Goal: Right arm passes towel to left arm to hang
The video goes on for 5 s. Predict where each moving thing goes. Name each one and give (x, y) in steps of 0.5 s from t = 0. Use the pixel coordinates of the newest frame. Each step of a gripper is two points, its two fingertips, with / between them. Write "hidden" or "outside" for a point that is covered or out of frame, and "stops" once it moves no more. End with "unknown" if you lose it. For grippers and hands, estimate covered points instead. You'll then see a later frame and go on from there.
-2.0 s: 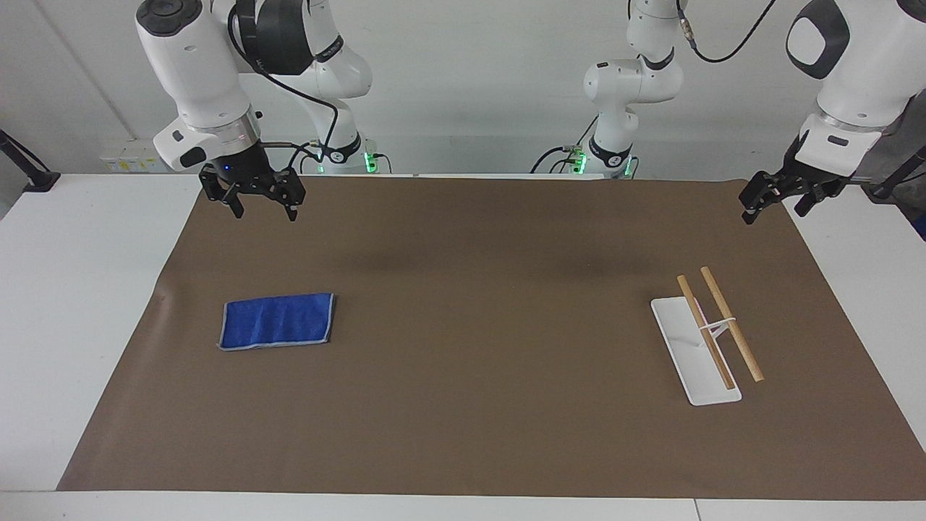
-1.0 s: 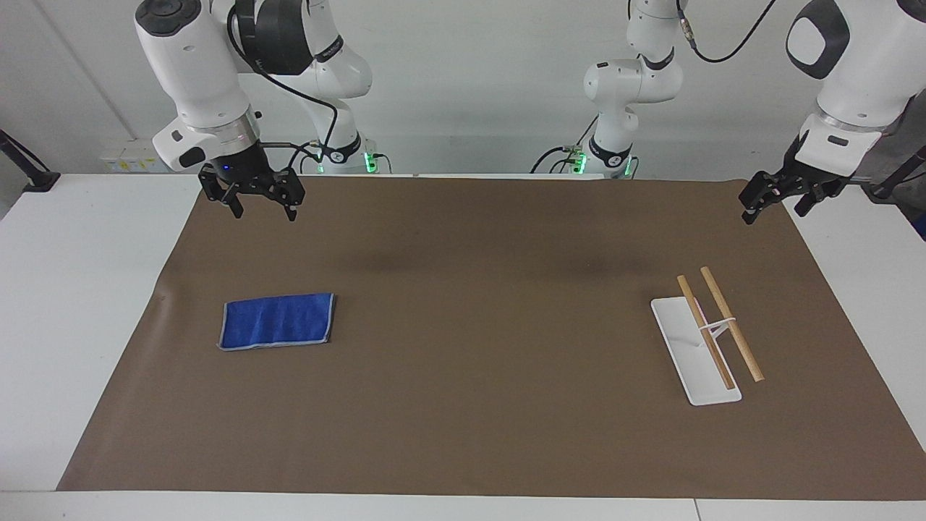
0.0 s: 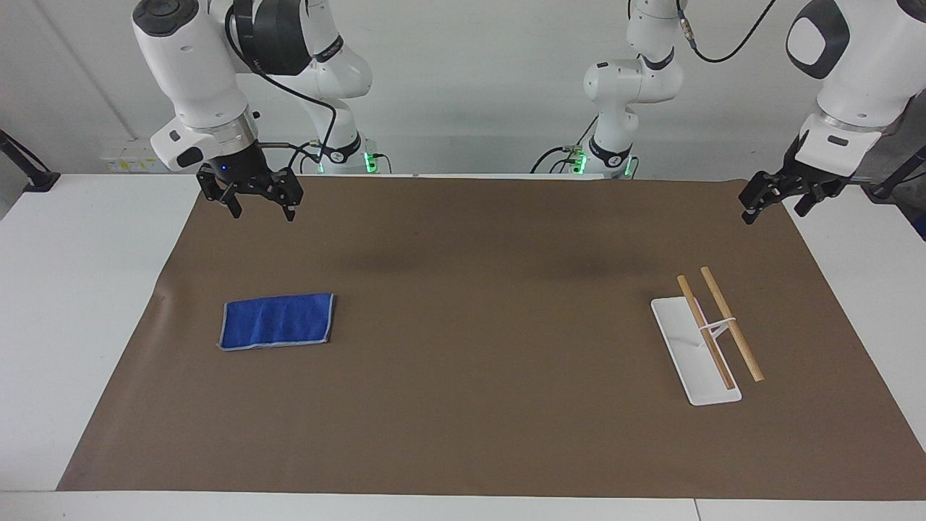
blue towel: (278, 321) (278, 321) (278, 321) (278, 321) (278, 321) (278, 321) (278, 321) (277, 323) (276, 323) (278, 307) (358, 286)
robot's right gripper: (236, 214)/(285, 218) (225, 229)/(273, 234) (234, 269)/(278, 273) (246, 302)/(287, 305) (256, 323)/(296, 325) (260, 327)/(300, 328) (260, 325)/(300, 325) (266, 327)/(290, 327) (275, 328)/(281, 328) (262, 308)/(269, 308) (328, 283)/(335, 282)

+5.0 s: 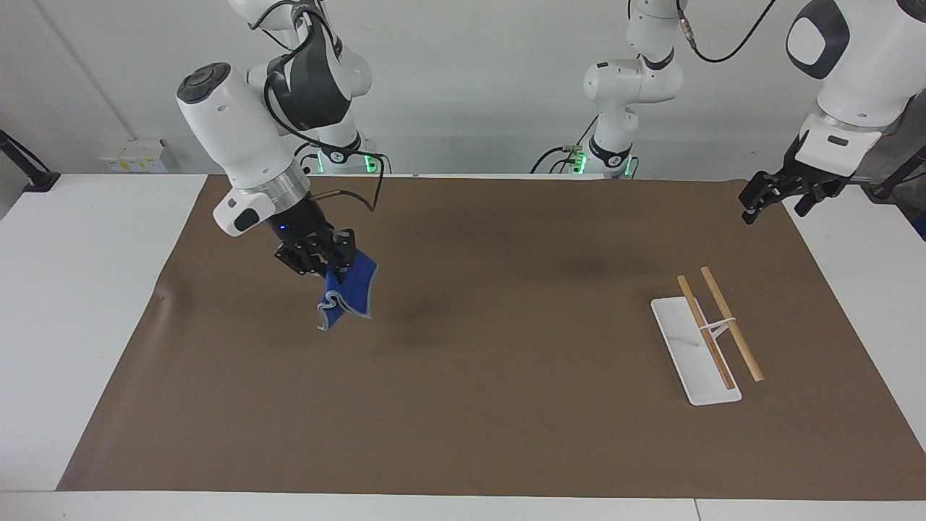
blue towel: (349, 288) (442, 270) (498, 266) (534, 259) (538, 257) (540, 256) (537, 259) (534, 260) (533, 260) (529, 261) (551, 270)
robot's left gripper: (748, 221)/(796, 214) (746, 220)/(795, 213) (743, 218)/(792, 211) (701, 221)/(738, 220) (644, 236)/(653, 230) (584, 245)/(579, 234) (570, 245)/(562, 233) (565, 247)/(556, 237) (550, 252)/(544, 242) (546, 250)/(545, 249) (555, 254)/(555, 253)
robot's right gripper: (321, 284)/(328, 284) (416, 267)/(423, 266) (484, 265)/(490, 264) (520, 258)/(525, 257) (525, 256)/(530, 255) (523, 258)/(528, 258) (521, 259)/(527, 259) (519, 260)/(525, 260) (519, 261)/(524, 260) (519, 261)/(524, 260) (496, 266)/(513, 266)

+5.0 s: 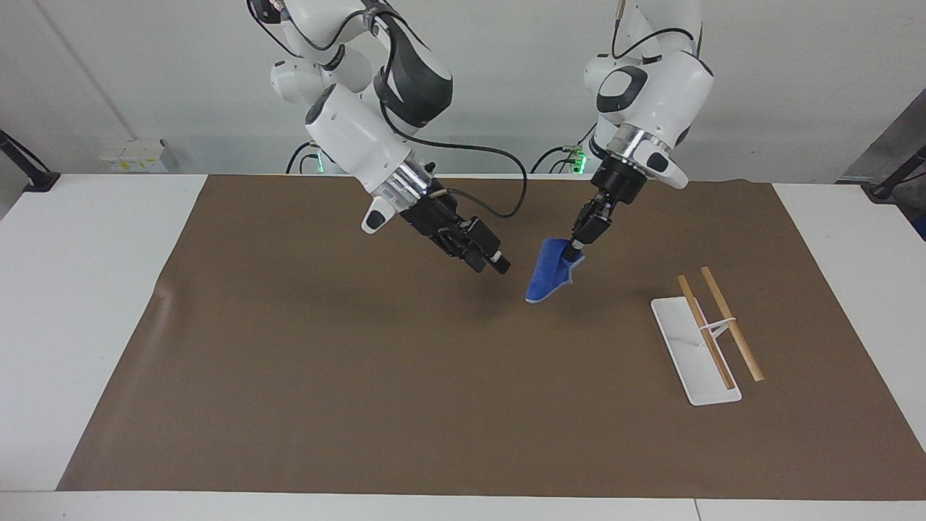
blue towel: (553, 271) (583, 291) (679, 309) (714, 319) (737, 325) (728, 332) (717, 338) stops
robot's left gripper: (558, 255)/(558, 254) (638, 280)/(638, 280) (716, 301)/(716, 301) (777, 308)/(776, 308) (797, 310)/(796, 309) (772, 315)/(771, 315) (752, 313)/(751, 312) (758, 316)/(745, 303) (756, 312)/(747, 298) (773, 289)/(772, 275) (789, 245)/(802, 231)
robot's right gripper: (493, 267)/(511, 267) (401, 273)/(437, 277) (319, 256)/(365, 263) (279, 241)/(327, 245) (273, 238)/(322, 240) (256, 227)/(304, 229) (243, 225)/(290, 228) (234, 220)/(283, 223) stops

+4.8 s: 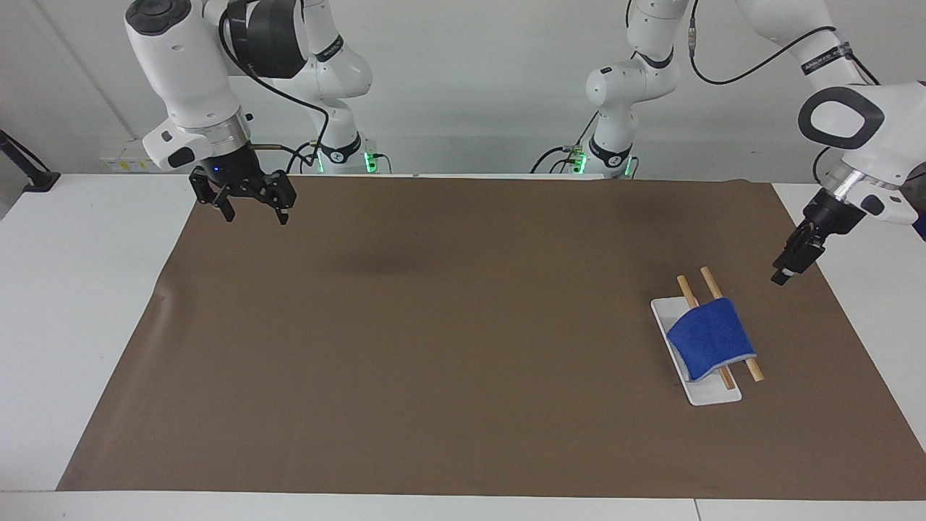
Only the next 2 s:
robot's left gripper: (785, 266)/(792, 253) (756, 230)/(782, 217) (700, 225)/(735, 218) (696, 222)/(744, 216) (698, 221)/(748, 218)

